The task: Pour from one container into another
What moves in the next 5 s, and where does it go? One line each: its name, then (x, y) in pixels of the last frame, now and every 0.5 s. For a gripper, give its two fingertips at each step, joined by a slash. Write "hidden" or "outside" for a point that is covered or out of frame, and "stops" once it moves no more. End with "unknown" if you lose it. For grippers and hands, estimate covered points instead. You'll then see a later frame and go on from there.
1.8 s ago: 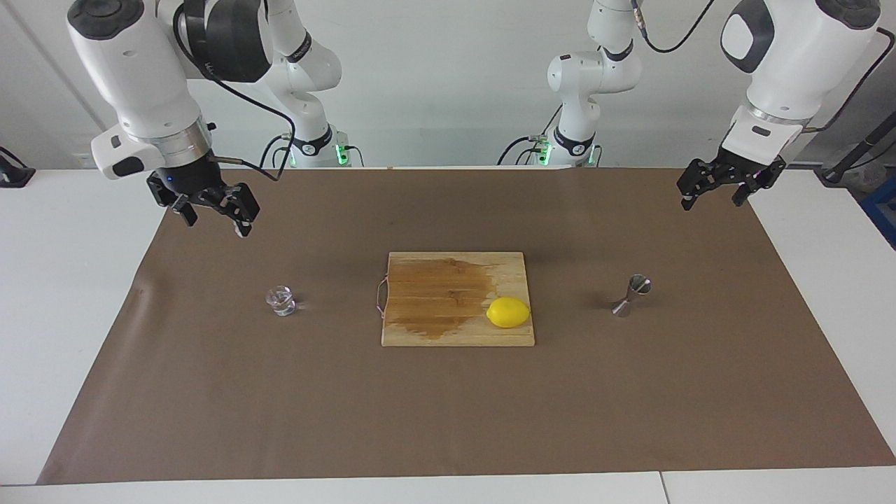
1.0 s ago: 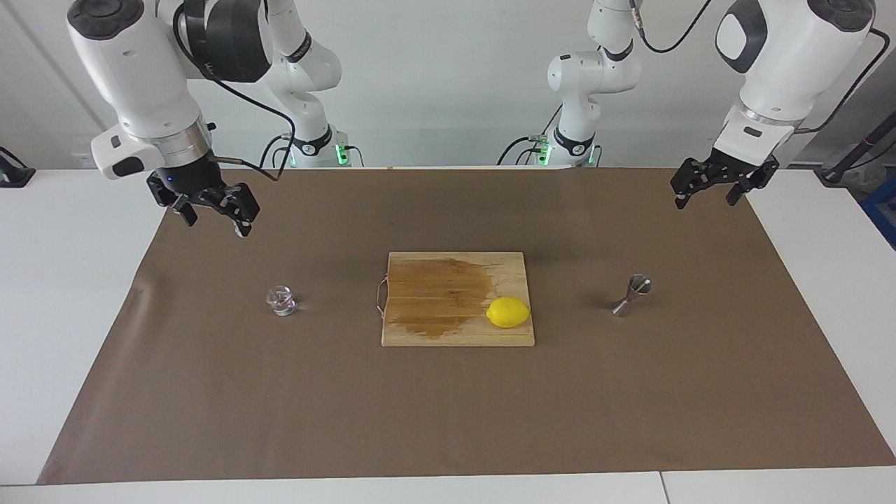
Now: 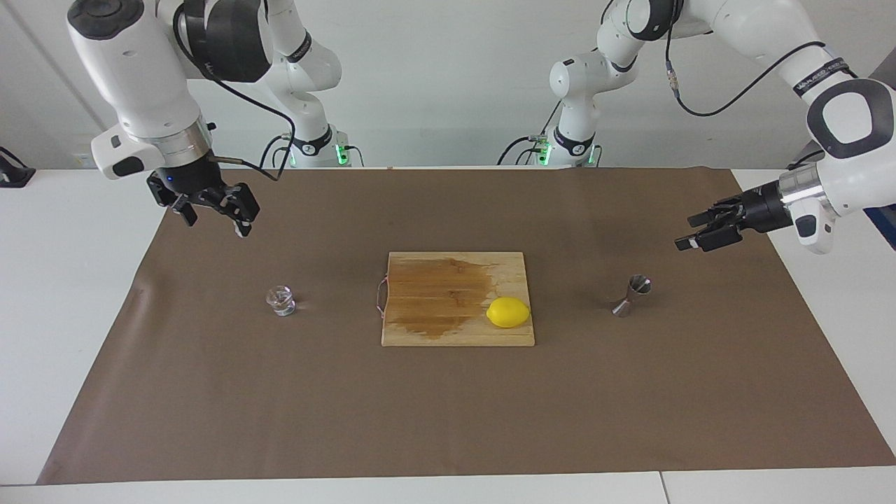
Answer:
robot's left gripper: (681, 243)/(693, 223) (696, 266)/(690, 235) (693, 283)/(681, 241) (692, 296)/(680, 253) (680, 299)/(669, 259) (665, 295)/(655, 258) (656, 298)/(645, 262) (654, 301)/(642, 266) (652, 303)/(639, 268) (648, 306)/(633, 272) (651, 307)/(634, 273)

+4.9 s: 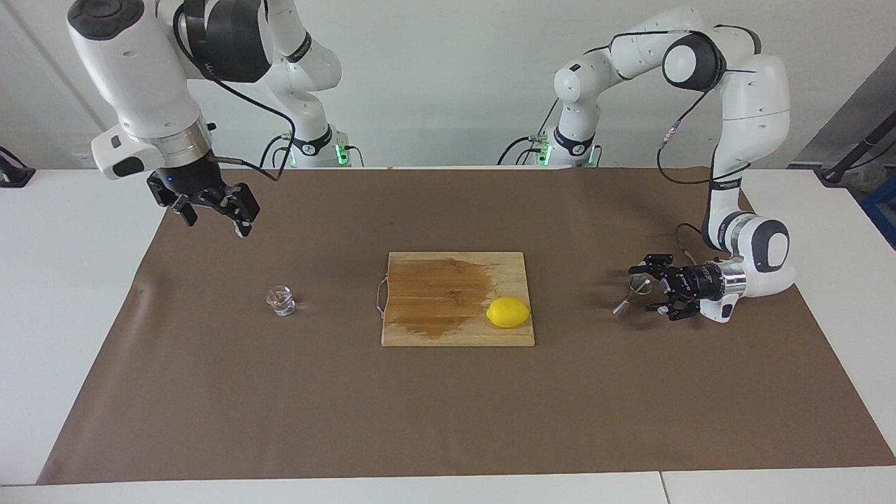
metal jigger: (631, 294) (631, 294) (631, 294) (631, 294) (631, 296) (630, 297) (612, 299) (587, 298) (540, 293) (504, 289) (470, 288)
robot's left gripper: (651, 307)/(634, 273) (651, 307)/(634, 274) (650, 307)/(633, 275) (646, 305)/(633, 280) (641, 303)/(632, 285) (639, 303)/(631, 285) (622, 305)/(615, 287) (588, 299)/(581, 280) (534, 296)/(528, 276) (483, 294)/(478, 274) (452, 289)/(448, 271)

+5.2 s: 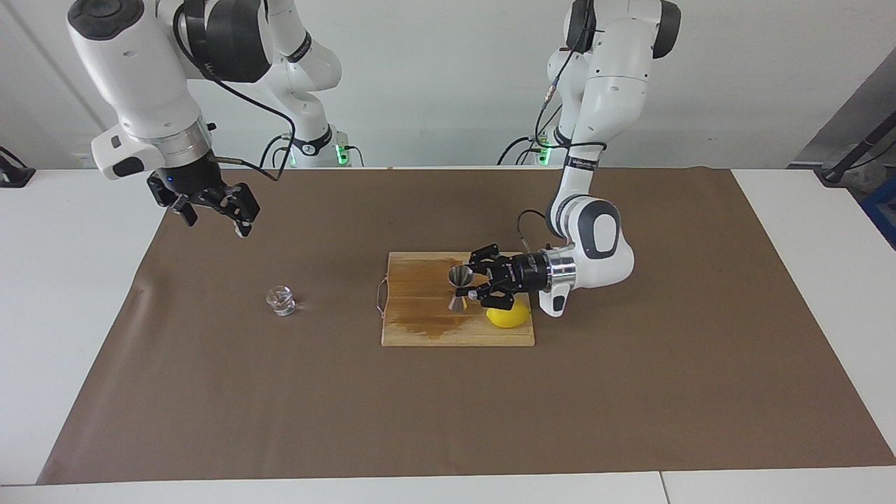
robot's left gripper: (452, 289)/(447, 271) (450, 289)/(446, 272) (444, 282)/(441, 265) (448, 281)/(444, 265) (448, 281)/(445, 265) (449, 283)/(446, 266) (447, 283)/(444, 267) (454, 292)/(448, 261) (464, 295)/(458, 264) (501, 296)/(497, 265) (553, 286)/(553, 258)
robot's right gripper: (195, 222)/(245, 231) (195, 222)/(245, 231) (195, 222)/(245, 231) (195, 222)/(245, 231) (195, 222)/(245, 231) (195, 222)/(245, 231) (195, 222)/(245, 231) (186, 194)/(238, 202) (194, 194)/(245, 200) (189, 187)/(240, 191) (179, 180)/(231, 183)

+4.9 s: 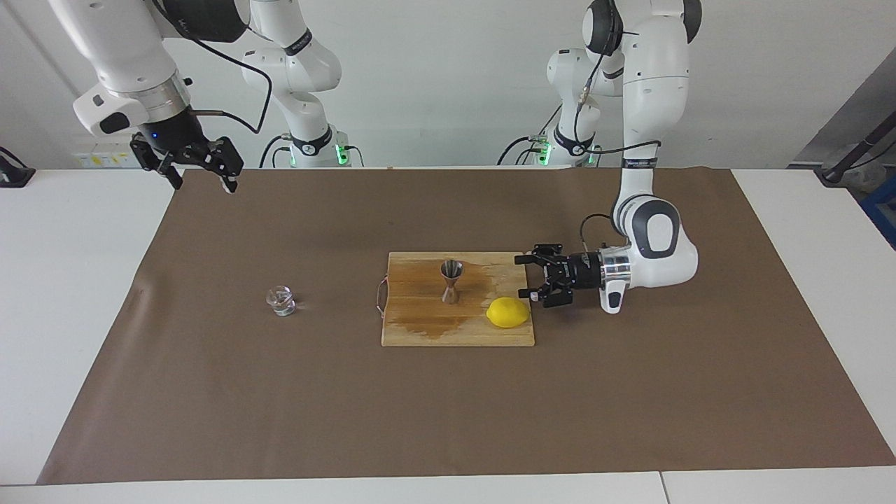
robot's left gripper: (542, 289)/(539, 260) (586, 276)/(592, 251) (624, 260)/(644, 243) (650, 254)/(688, 252) (667, 252)/(712, 253) (658, 239)/(705, 243) (650, 223)/(696, 229) (658, 192)/(702, 195) (645, 194)/(689, 197) (659, 213)/(703, 211) (672, 215)/(718, 213)
robot's right gripper: (180, 181)/(231, 183) (195, 198)/(244, 192) (187, 255)/(227, 226) (215, 300)/(241, 264) (241, 313)/(259, 277) (255, 308)/(270, 273) (270, 318)/(285, 282) (268, 324)/(284, 288) (272, 323)/(287, 288) (280, 321)/(292, 292) (283, 317)/(292, 296)

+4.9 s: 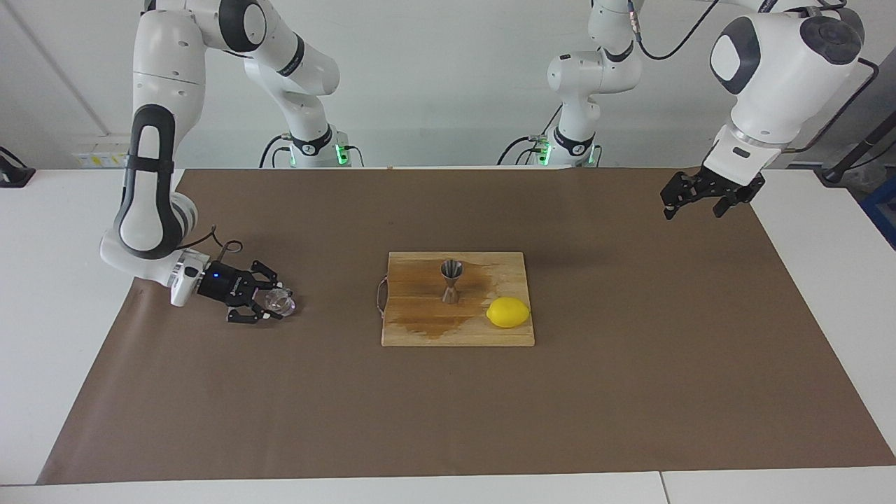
small clear glass: (281, 301) (276, 306) (310, 305) (359, 289) (389, 271) (404, 264) (416, 262) (422, 261) (426, 260) (430, 259) (435, 259)
robot's left gripper: (672, 215)/(717, 213) (672, 215)/(717, 213) (672, 215)/(717, 213) (672, 215)/(717, 213) (672, 215)/(717, 213) (672, 215)/(717, 212) (681, 204)/(728, 202) stops
robot's right gripper: (283, 318)/(292, 296) (278, 322)/(287, 303) (305, 327)/(313, 309) (367, 304)/(372, 284) (398, 286)/(401, 266) (410, 279)/(412, 259) (418, 280)/(421, 261) (428, 275)/(430, 256) (431, 276)/(433, 258) stops

